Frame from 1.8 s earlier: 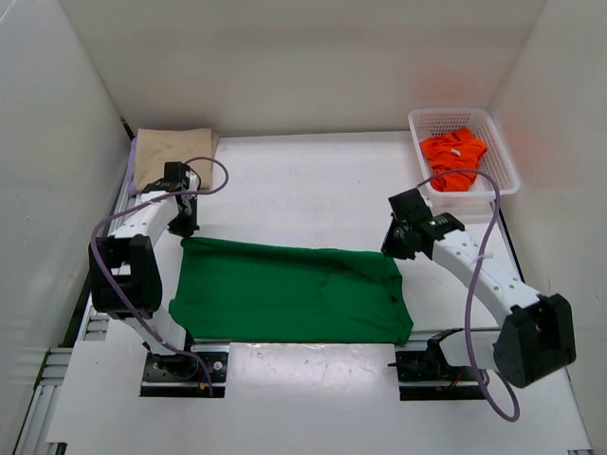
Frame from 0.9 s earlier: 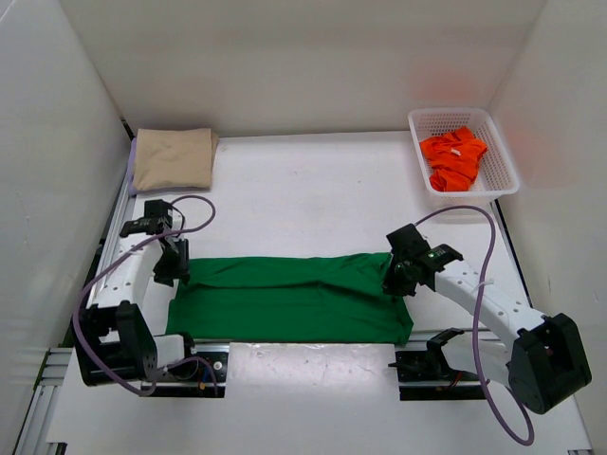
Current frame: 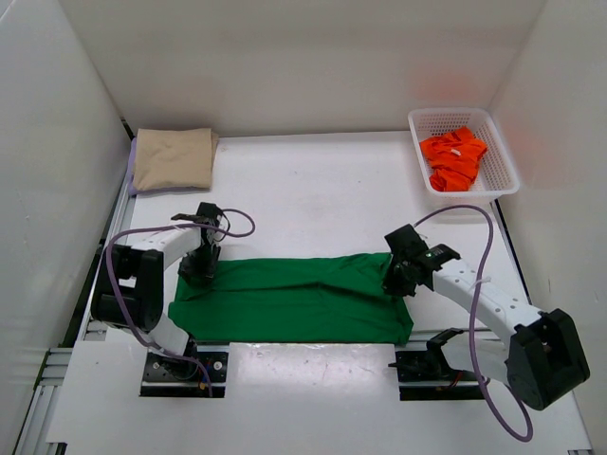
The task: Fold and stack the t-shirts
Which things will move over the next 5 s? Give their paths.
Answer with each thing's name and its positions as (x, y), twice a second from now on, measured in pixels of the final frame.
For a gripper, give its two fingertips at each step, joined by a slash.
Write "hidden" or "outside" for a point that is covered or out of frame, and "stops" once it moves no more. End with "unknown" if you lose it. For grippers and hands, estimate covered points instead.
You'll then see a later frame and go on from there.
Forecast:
robot's left gripper: (189, 282)/(202, 285) (236, 197)/(258, 204) (325, 276)/(336, 287) (336, 269)/(345, 277) (337, 274)/(337, 274) (338, 264)/(338, 264) (325, 293)/(325, 293) (319, 304)/(323, 308) (305, 312)/(315, 318) (263, 285)/(274, 283) (196, 261)/(210, 258)
robot's right gripper: (386, 291)/(386, 291) (380, 300)/(380, 300) (374, 299)/(374, 299) (372, 299)/(372, 299) (373, 299)/(373, 299) (388, 282)/(388, 282) (383, 305)/(383, 305) (382, 307)/(384, 308) (362, 292)/(362, 292) (344, 308)/(344, 308) (351, 317)/(351, 317)

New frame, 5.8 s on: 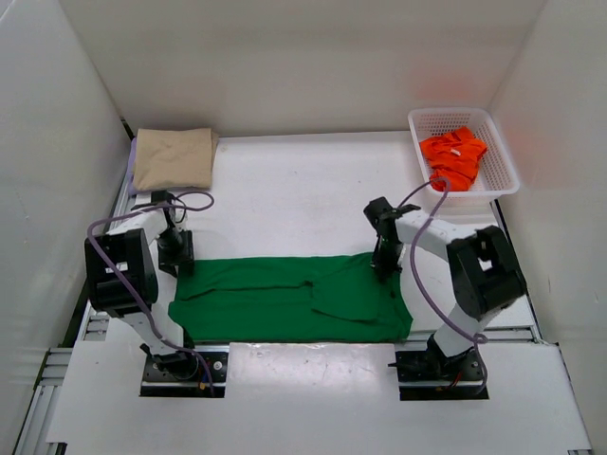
green t-shirt: (290, 300) (284, 284) (278, 267) (280, 248) (283, 233) (283, 233) (283, 233) (282, 233) (292, 238) (303, 243) (303, 243)
robot's left gripper: (176, 275)/(190, 273) (163, 269)/(185, 262) (165, 268)/(187, 261) (164, 269)/(186, 262) (162, 265)/(185, 257) (134, 254)/(169, 245) (109, 273)/(148, 259) (100, 290)/(140, 274) (136, 275)/(173, 265) (194, 209)/(226, 214) (244, 283)/(267, 296)
robot's right gripper: (382, 279)/(382, 279) (351, 177)/(351, 177) (367, 224)/(367, 224) (358, 204)/(358, 204) (343, 147)/(344, 148) (330, 219)/(349, 225) (281, 305)/(300, 316) (269, 318)/(270, 320) (319, 325)/(319, 325) (330, 319)/(350, 325) (333, 320)/(353, 325)

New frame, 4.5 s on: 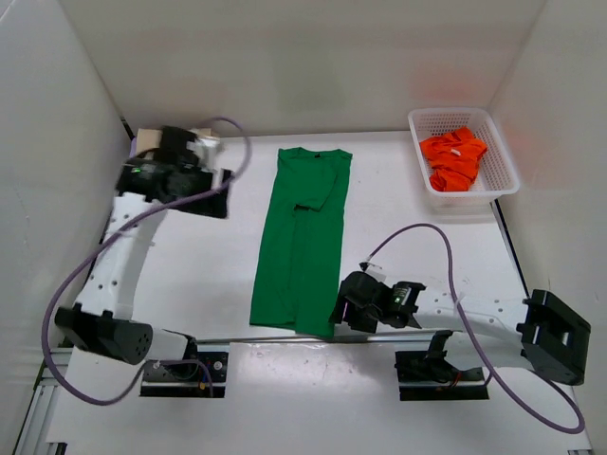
green t-shirt: (303, 243) (303, 243) (303, 243) (304, 243) (307, 235) (307, 213) (307, 205) (307, 204) (307, 204) (303, 222) (304, 246)
robot's left gripper: (194, 209)/(226, 214) (244, 283)/(267, 296) (247, 310)/(264, 316) (257, 320)/(260, 321) (266, 301)/(266, 301) (272, 226)/(272, 226) (275, 207)/(276, 207) (247, 206)/(268, 209) (254, 241)/(274, 244) (260, 256)/(260, 256) (234, 273)/(255, 282)
robot's right gripper: (330, 319)/(350, 325) (333, 320)/(353, 325) (332, 324)/(352, 328) (326, 329)/(344, 332) (332, 324)/(332, 324) (337, 231)/(337, 231) (343, 213)/(343, 213) (345, 209)/(361, 216) (327, 253)/(343, 260) (335, 262)/(335, 262) (349, 305)/(349, 305)

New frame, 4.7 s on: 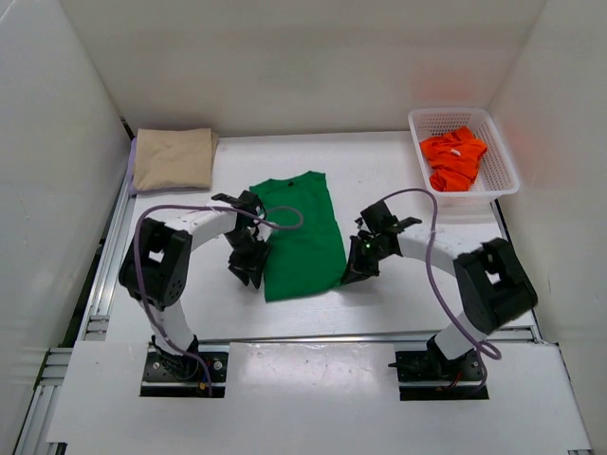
green t-shirt: (300, 237) (307, 255) (301, 257) (302, 257) (303, 250) (304, 227) (303, 214) (303, 212) stops
robot's left gripper: (248, 283)/(259, 286) (242, 276)/(263, 285) (252, 277)/(272, 286) (250, 315)/(268, 319) (264, 317)/(264, 317) (263, 261)/(263, 261) (261, 208)/(261, 208) (252, 195)/(263, 195) (249, 188)/(261, 189) (266, 183)/(278, 184) (253, 184)/(271, 185)
robot's right gripper: (342, 282)/(342, 282) (348, 305)/(348, 305) (337, 317)/(337, 317) (338, 314)/(338, 314) (339, 314)/(339, 314) (344, 251)/(344, 251) (342, 198)/(342, 198) (338, 188)/(344, 193) (348, 176)/(349, 177) (337, 188)/(337, 188) (337, 178)/(339, 179)

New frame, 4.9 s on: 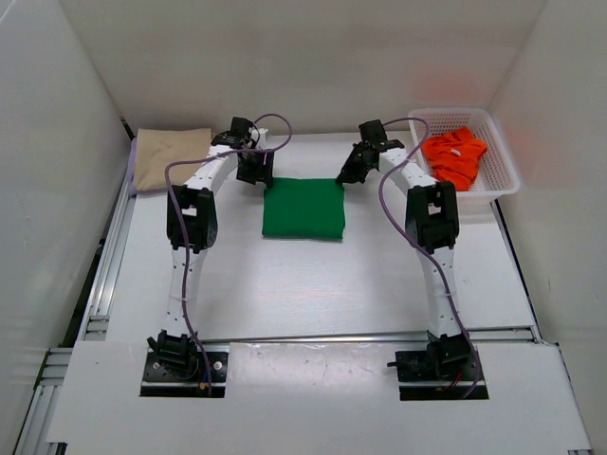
green t-shirt: (303, 209) (303, 209) (303, 208) (298, 203) (261, 173) (212, 138) (182, 137) (178, 154) stops
orange t-shirt: (453, 159) (453, 159) (453, 159) (453, 159) (453, 159) (453, 159) (453, 159) (453, 159) (453, 160) (455, 157) (422, 116)
robot's left gripper: (256, 183)/(272, 185) (246, 195)/(267, 197) (270, 214)/(286, 214) (271, 209)/(272, 209) (237, 163)/(238, 163) (195, 135)/(196, 135) (159, 130)/(160, 130) (118, 166)/(142, 161) (135, 152)/(167, 147) (145, 190)/(176, 187) (138, 206)/(170, 201)
robot's right gripper: (338, 180)/(338, 180) (338, 179)/(348, 184) (335, 215)/(345, 221) (343, 207)/(354, 213) (361, 203)/(372, 208) (366, 208)/(378, 214) (366, 211)/(378, 216) (368, 185)/(381, 190) (444, 134)/(463, 150) (449, 160)/(449, 160) (439, 71)/(439, 71)

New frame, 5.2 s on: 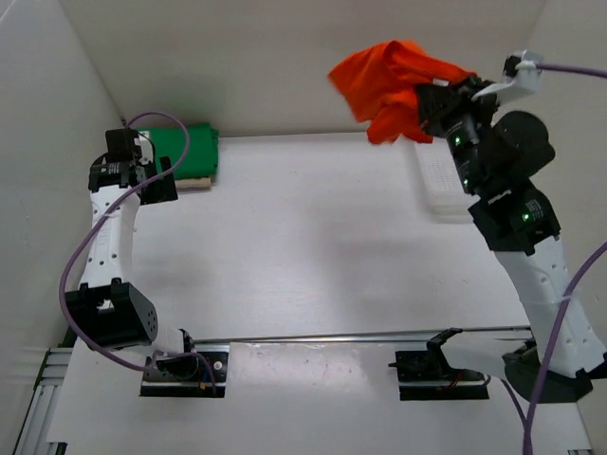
orange t-shirt: (398, 89) (356, 140) (314, 191) (273, 231) (240, 206) (270, 216) (274, 217) (277, 219) (281, 222) stops
robot's left gripper: (137, 203)/(170, 198) (164, 220)/(196, 219) (218, 257)/(245, 264) (216, 249)/(216, 249) (175, 129)/(178, 129) (197, 179)/(225, 185) (190, 269)/(213, 272) (208, 271)/(209, 271) (189, 258)/(189, 258) (192, 262)/(192, 262) (192, 266)/(192, 266)
robot's right gripper: (418, 84)/(418, 84) (309, 189)/(330, 196) (320, 229)/(340, 235) (324, 236)/(324, 236) (366, 218)/(366, 218) (366, 232)/(366, 232) (367, 232)/(367, 232) (372, 239)/(372, 239) (390, 241)/(390, 241) (374, 256)/(392, 263) (355, 288)/(378, 288)

